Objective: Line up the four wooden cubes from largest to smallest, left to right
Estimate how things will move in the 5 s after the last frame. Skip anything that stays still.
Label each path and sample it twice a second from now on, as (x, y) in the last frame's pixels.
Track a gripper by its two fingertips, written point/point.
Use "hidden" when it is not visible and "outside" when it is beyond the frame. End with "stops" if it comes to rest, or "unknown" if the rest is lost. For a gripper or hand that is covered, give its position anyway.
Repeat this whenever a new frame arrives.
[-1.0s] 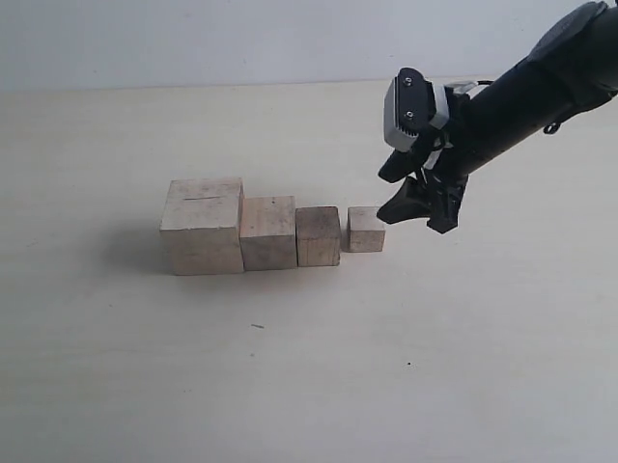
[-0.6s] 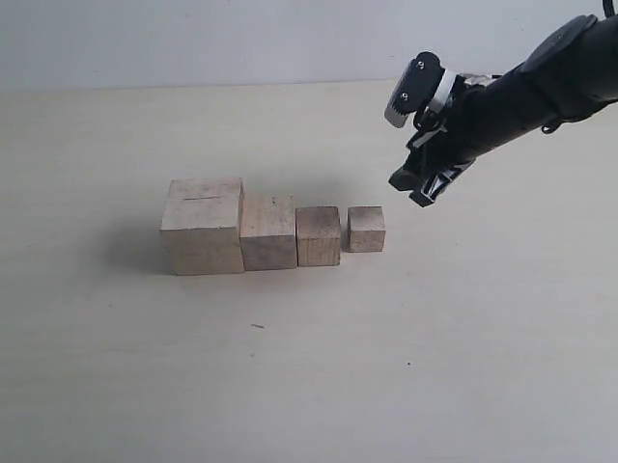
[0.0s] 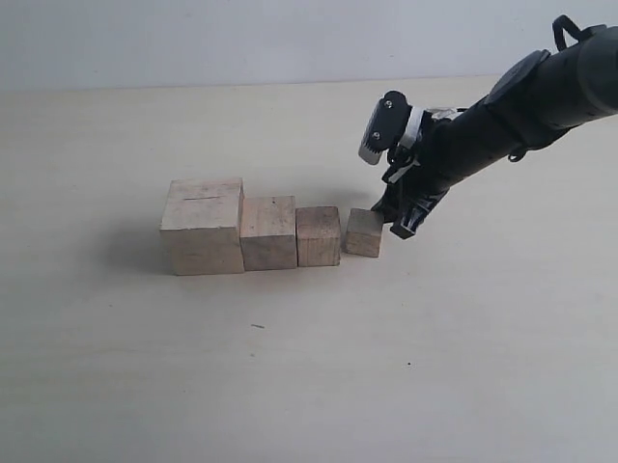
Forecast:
smallest wooden cube: (364, 232) (364, 233) (363, 234) (362, 235) (362, 235) (362, 235) (357, 233) (357, 233) (356, 233) stops
robot's right gripper: (374, 219)/(388, 183) (369, 220)/(382, 184) (362, 217)/(376, 181) (378, 174)/(399, 139) (402, 198)/(411, 197) (397, 238)/(397, 238) (378, 222)/(379, 222) (380, 220)/(380, 220) (382, 230)/(383, 230) (374, 232)/(374, 232) (382, 236)/(383, 236)

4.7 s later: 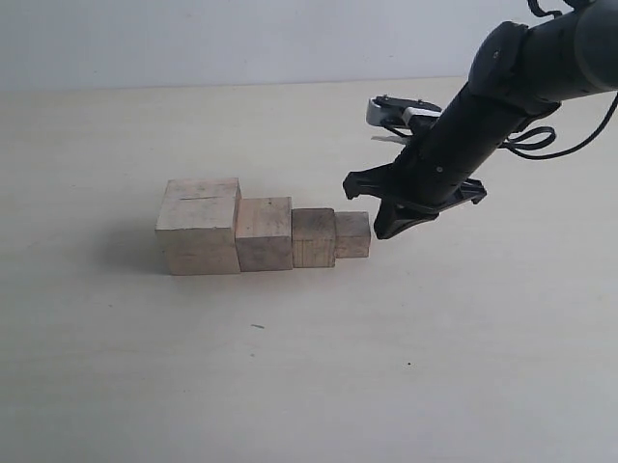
robot's right gripper: (378, 234)/(379, 234) (407, 232)/(407, 232) (462, 1)/(463, 1) outside outside outside outside outside outside outside outside

